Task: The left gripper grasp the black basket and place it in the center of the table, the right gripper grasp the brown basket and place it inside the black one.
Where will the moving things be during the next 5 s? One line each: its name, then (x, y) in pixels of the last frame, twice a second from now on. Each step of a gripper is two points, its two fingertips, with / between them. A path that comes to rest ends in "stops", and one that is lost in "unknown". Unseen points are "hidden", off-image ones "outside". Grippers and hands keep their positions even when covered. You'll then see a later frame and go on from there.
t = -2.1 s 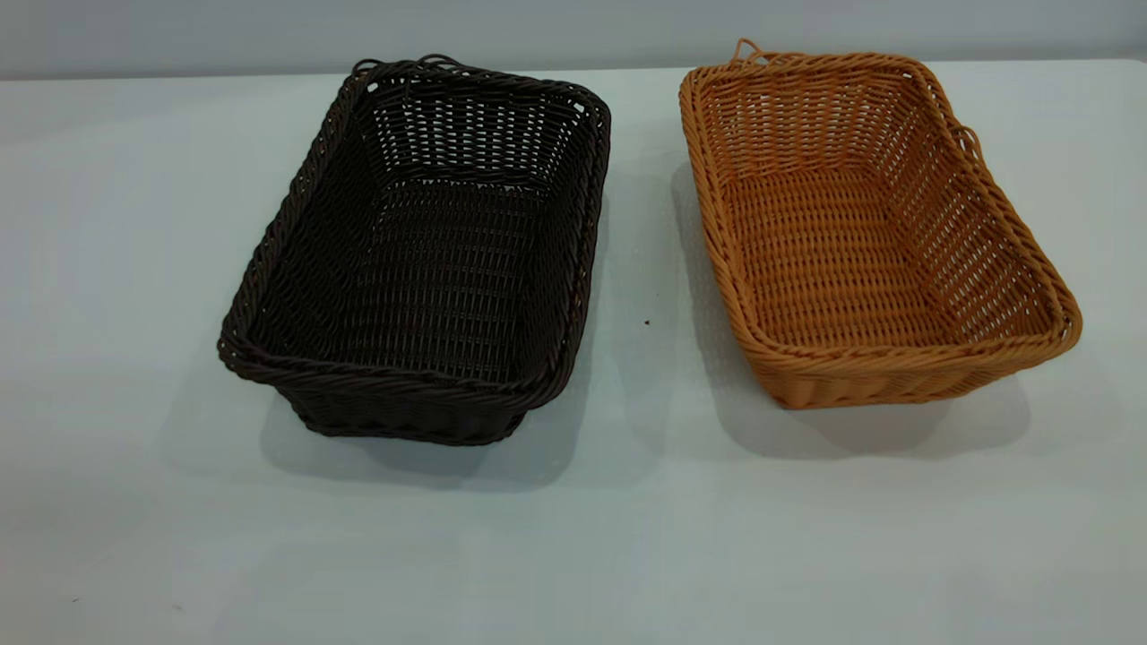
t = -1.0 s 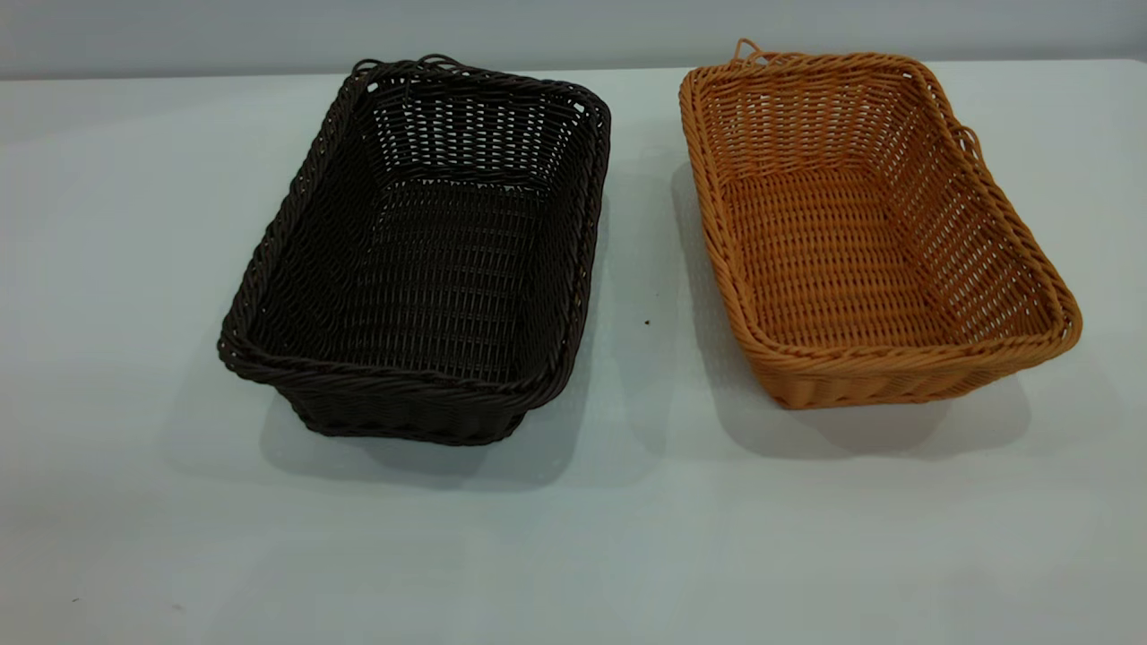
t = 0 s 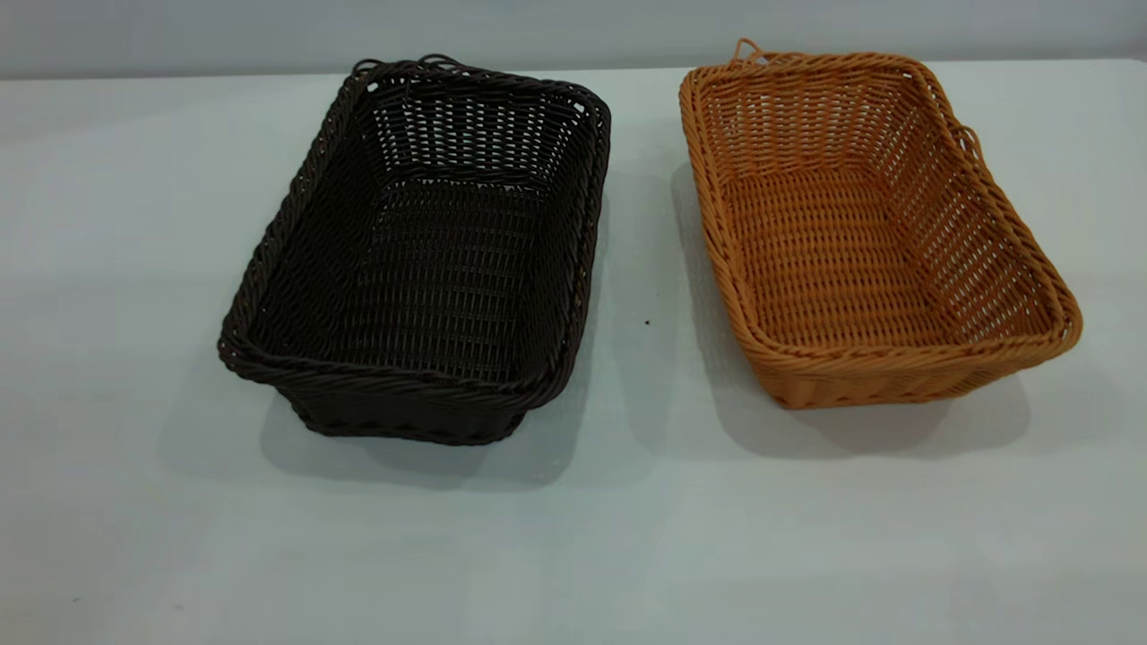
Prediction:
black wicker basket: (425, 251) (425, 251) (425, 251) (425, 251) (425, 251) (425, 251) (421, 254) (370, 273) (356, 272) (418, 269) (474, 273)
brown wicker basket: (866, 231) (866, 231) (866, 231) (866, 229) (866, 228) (866, 228) (852, 215) (772, 131) (720, 46) (765, 12) (803, 4)
robot's left gripper: outside outside outside/(8, 62) outside/(68, 103) (118, 130)/(187, 117) (262, 183)/(322, 177) (318, 248)/(360, 248) (287, 240)/(294, 244) (286, 192)/(290, 198) (454, 180)/(454, 188) (495, 185)/(495, 195)
robot's right gripper: outside (1034, 278)/(1130, 348) (824, 211)/(863, 327) (786, 301)/(824, 389) (852, 321)/(885, 402) (859, 337)/(888, 412) (865, 350)/(887, 401) (827, 258)/(832, 265) (849, 110)/(855, 116) outside outside

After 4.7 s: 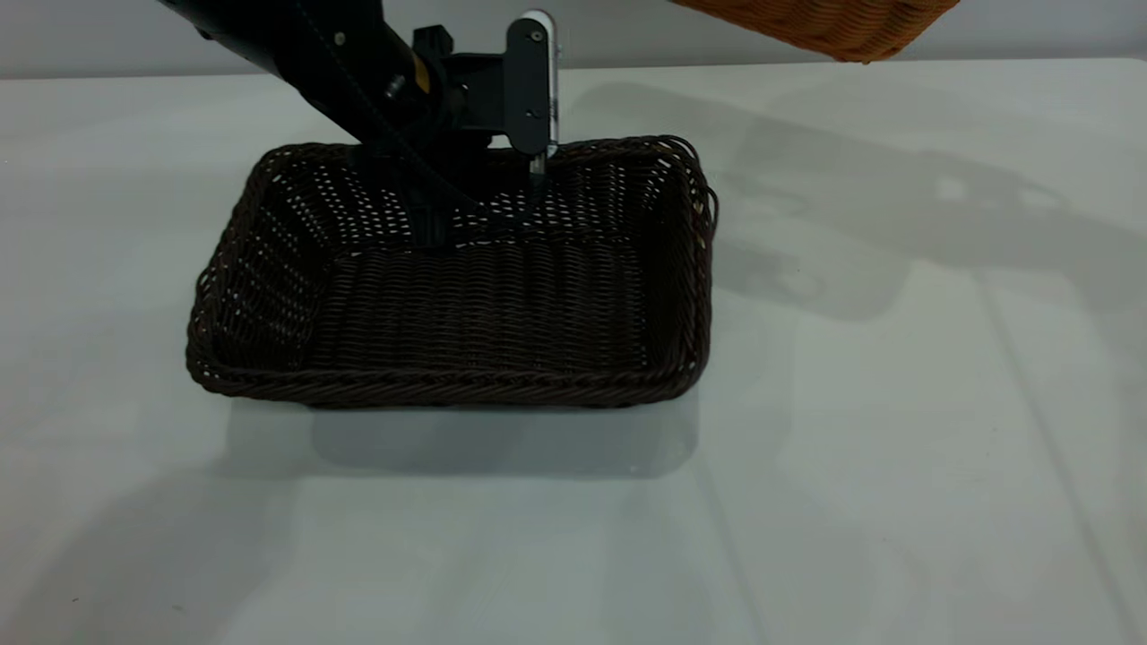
black wicker basket: (455, 276) (488, 270) (519, 256) (522, 254) stops
brown wicker basket: (803, 4) (803, 4) (862, 5) (845, 5) (545, 160) (531, 188) (529, 196) stops
robot's left gripper: (489, 187)/(489, 196) (504, 171)/(505, 193) (514, 92)/(527, 145) outside outside outside outside outside stops
robot's right gripper: outside outside outside outside (745, 160)/(755, 165) (732, 190)/(747, 197) (709, 168)/(774, 196) outside outside outside outside

